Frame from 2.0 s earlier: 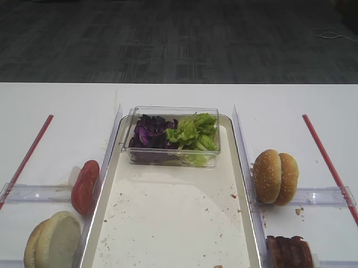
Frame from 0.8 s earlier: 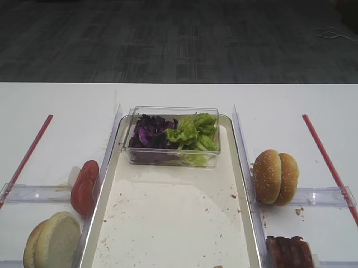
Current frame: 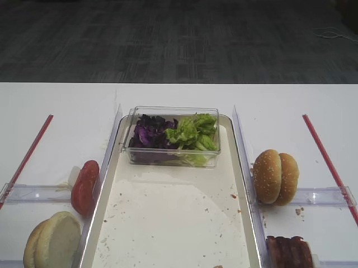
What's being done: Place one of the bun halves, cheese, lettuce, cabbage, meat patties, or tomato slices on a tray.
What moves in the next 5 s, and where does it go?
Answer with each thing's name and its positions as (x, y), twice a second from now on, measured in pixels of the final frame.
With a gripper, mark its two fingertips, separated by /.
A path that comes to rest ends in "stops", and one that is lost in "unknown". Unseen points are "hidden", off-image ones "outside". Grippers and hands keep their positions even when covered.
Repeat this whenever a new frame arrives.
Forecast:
plain bun half: (58, 242) (58, 242) (58, 242) (59, 244) (60, 244) (59, 242) (71, 228) (123, 192) (170, 159) (177, 191) (176, 210)
robot's left gripper: outside (25, 221)/(62, 228) (49, 234)/(87, 238) (52, 247)/(89, 251) (50, 251)/(79, 255) (54, 250)/(62, 252) (57, 223)/(66, 225) (77, 194)/(85, 194) (164, 166)/(171, 164) (177, 199)/(183, 198) (173, 216)/(178, 215)

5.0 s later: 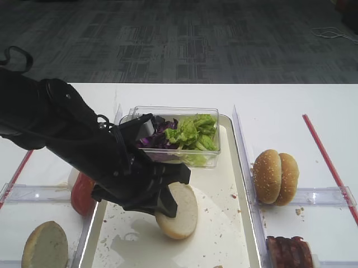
robot's left gripper: (173, 216)/(178, 215) (168, 211)/(175, 210) (149, 218)/(181, 213) (148, 213)/(184, 207) (152, 178)/(190, 171) (131, 162)/(171, 159) (37, 176)/(79, 190) outside/(44, 174) outside outside outside

